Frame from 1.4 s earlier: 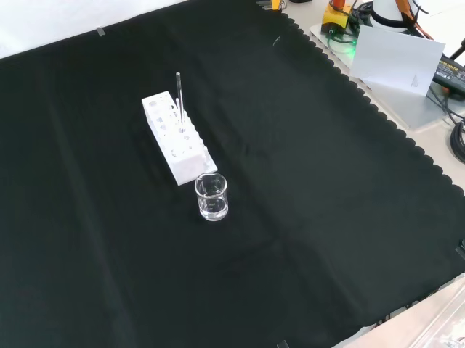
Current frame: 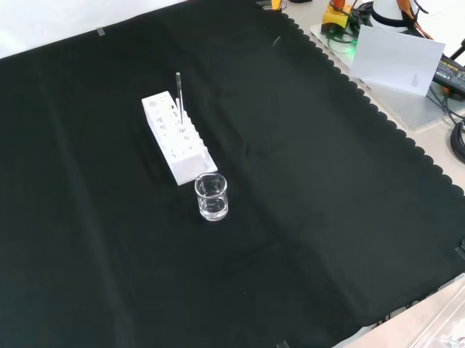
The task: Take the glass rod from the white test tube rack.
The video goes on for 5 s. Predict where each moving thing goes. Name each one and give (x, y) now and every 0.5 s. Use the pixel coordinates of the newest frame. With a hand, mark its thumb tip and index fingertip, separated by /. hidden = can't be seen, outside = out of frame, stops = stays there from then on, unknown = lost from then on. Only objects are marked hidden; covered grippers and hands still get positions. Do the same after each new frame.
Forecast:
white robot hand: outside outside outside outside outside (217, 12)/(161, 0) (212, 30)/(158, 14) (207, 47)/(155, 35) (203, 56)/(153, 47) (194, 68)/(145, 60) (189, 81)/(141, 74)

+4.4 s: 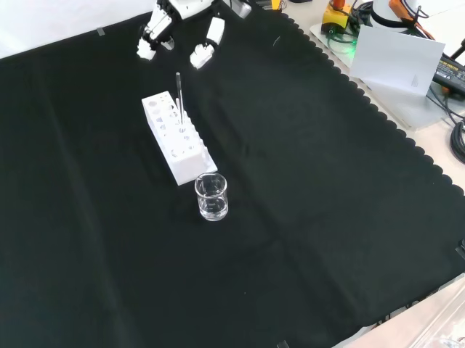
glass rod: (181, 113) (181, 113) (181, 113) (178, 112) (176, 111) (176, 111) (179, 111) (178, 110) (177, 97) (179, 73) (182, 52)
white robot hand: (195, 66)/(146, 57) (190, 78)/(142, 71) (187, 87)/(143, 80) (184, 90)/(149, 84) (181, 92)/(155, 89) (181, 90)/(162, 90) (182, 91)/(169, 90) (181, 89)/(170, 88) (180, 75)/(169, 75) (186, 46)/(174, 45) (192, 21)/(179, 19)

